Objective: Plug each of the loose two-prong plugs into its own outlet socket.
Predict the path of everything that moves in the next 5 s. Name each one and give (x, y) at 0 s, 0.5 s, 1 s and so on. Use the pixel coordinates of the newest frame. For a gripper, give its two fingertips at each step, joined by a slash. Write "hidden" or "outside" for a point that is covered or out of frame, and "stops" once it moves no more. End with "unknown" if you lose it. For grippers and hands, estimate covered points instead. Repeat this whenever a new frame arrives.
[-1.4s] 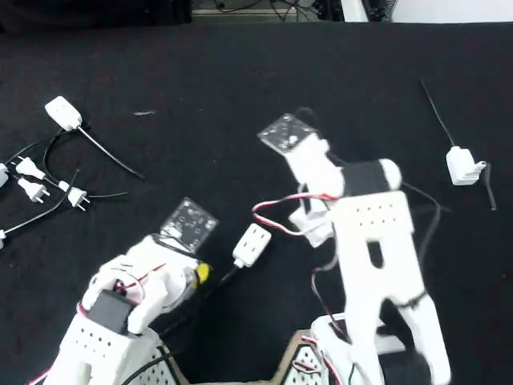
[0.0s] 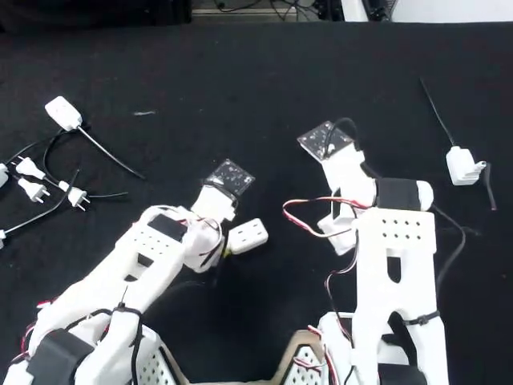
white outlet socket with black cord: (246, 237) (251, 235) (256, 233) (261, 230) (259, 226) (259, 226) (259, 226) (259, 226) (259, 226) (258, 227) (255, 227)
white two-prong plug with black cord: hidden hidden hidden (292, 218) (278, 215) (274, 210) (273, 210) (273, 214) (274, 215) (273, 213) (270, 214)
left gripper: (227, 253)/(213, 257) (214, 254)/(202, 260) (201, 256)/(191, 262) (188, 257)/(180, 264) (190, 253)/(182, 260) stops
right gripper: (347, 224)/(359, 218) (327, 223)/(339, 217) (307, 223)/(318, 216) (287, 222)/(297, 214) (274, 219)/(284, 211) (270, 214)/(280, 206) (269, 214)/(279, 206) (269, 217)/(280, 209) (270, 218)/(281, 210) (269, 217)/(279, 209) (266, 218)/(276, 210)

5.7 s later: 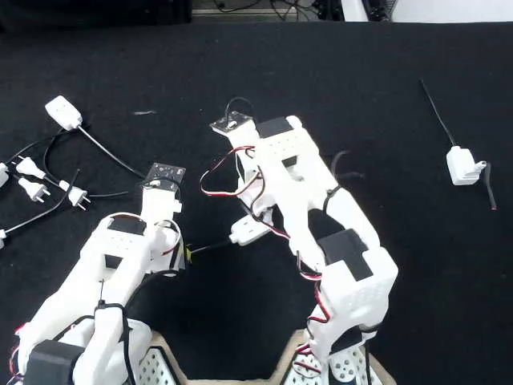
white outlet socket with black cord: (251, 229) (247, 227) (244, 226) (227, 222) (213, 219) (213, 219) (212, 217) (278, 201) (384, 183) (417, 163) (422, 159)
white two-prong plug with black cord: (265, 215) (261, 214) (257, 213) (242, 215) (230, 217) hidden hidden hidden hidden hidden hidden
left gripper: (190, 252)/(183, 259) (190, 252)/(183, 259) (190, 252)/(183, 259) (171, 243)/(165, 250) (155, 235)/(150, 241) stops
right gripper: (261, 219)/(272, 211) (257, 218)/(268, 209) (254, 217)/(264, 208) (241, 220)/(248, 210) (230, 224)/(234, 212) (224, 224)/(228, 212) (221, 221)/(225, 209) (289, 207)/(295, 196) (389, 190)/(401, 186) (421, 170)/(434, 168) (426, 166)/(438, 164)

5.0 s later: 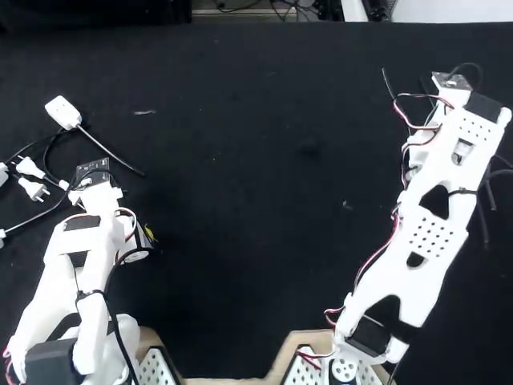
right gripper: (426, 166)/(438, 164) (424, 167)/(437, 166) (420, 166)/(441, 165) (414, 141)/(436, 141) (396, 129)/(419, 130) (351, 168)/(373, 166) (375, 187)/(397, 185) (395, 182)/(416, 182) (401, 179)/(421, 180) (402, 178)/(422, 179) (414, 177)/(434, 179)

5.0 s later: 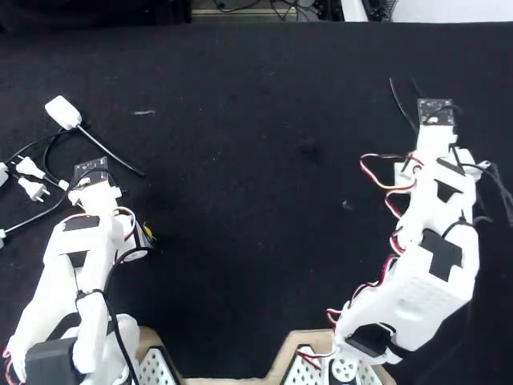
white outlet socket with black cord: (0, 239) (0, 239) (0, 239) hidden hidden (0, 239) (16, 255) (32, 271) (44, 279) (53, 281) (56, 283)
left gripper: (155, 237)/(150, 244) (155, 237)/(150, 244) (155, 237)/(150, 244) (108, 213)/(104, 226) (54, 225)/(52, 242) (0, 237)/(0, 257) (12, 248)/(12, 266) (25, 259)/(24, 276) (45, 263)/(40, 280) (70, 264)/(59, 281) (79, 279)/(64, 293)
right gripper: (414, 177)/(434, 179) (401, 178)/(420, 179) (329, 187)/(349, 181) (282, 224)/(301, 216) stops

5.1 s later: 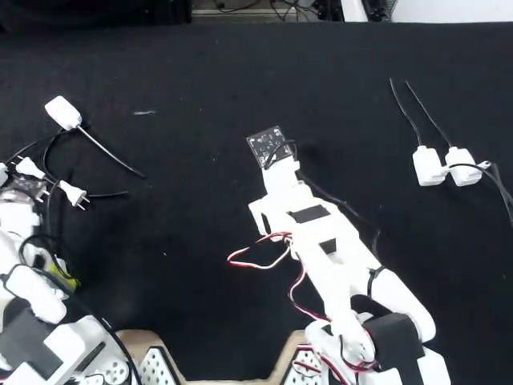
white outlet socket with black cord: (56, 284) (90, 265) (151, 250) (181, 248) (208, 252) (237, 255) (244, 256) (245, 255) (245, 254) stops
left gripper: (79, 283)/(64, 296) (113, 262)/(100, 275) (177, 243)/(164, 257) (185, 224)/(173, 239) (202, 236)/(191, 250) (227, 257)/(215, 268) (235, 232)/(223, 242) (239, 195)/(228, 204) (231, 186)/(221, 195) (202, 196)/(193, 208) (177, 215)/(168, 224)
right gripper: (281, 223)/(300, 215) (295, 219)/(315, 213) (315, 216)/(335, 213) (319, 215)/(340, 213) (324, 215)/(345, 214) (331, 215)/(351, 216) (333, 215)/(354, 216) (335, 215)/(356, 216) (336, 215)/(357, 217) (335, 215)/(355, 216) (323, 218)/(344, 218)

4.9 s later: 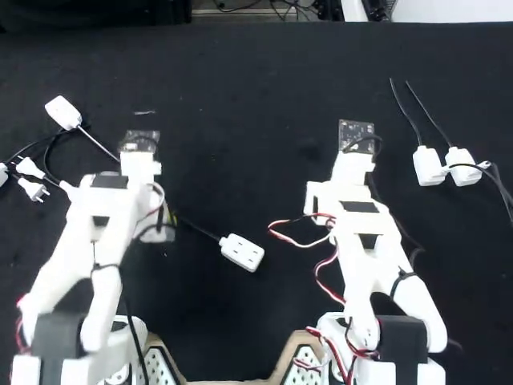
white outlet socket with black cord: (242, 252) (242, 252) (242, 252) hidden hidden hidden (243, 253) (247, 245) (250, 240) hidden hidden
left gripper: (176, 217)/(168, 225) (177, 209)/(169, 219) (178, 201)/(170, 213) (172, 197)/(165, 210) (163, 201)/(158, 213) (163, 206)/(157, 218) (162, 210)/(157, 223) (148, 222)/(158, 231) (126, 240)/(159, 241) stops
right gripper: (329, 214)/(350, 216) (299, 234)/(318, 228) (269, 254)/(285, 241) (248, 281)/(262, 260) (253, 277)/(266, 256) (255, 271)/(267, 252) (255, 265)/(266, 247) (254, 257)/(265, 238) (255, 253)/(267, 234) (259, 259)/(270, 241) (268, 257)/(280, 239)

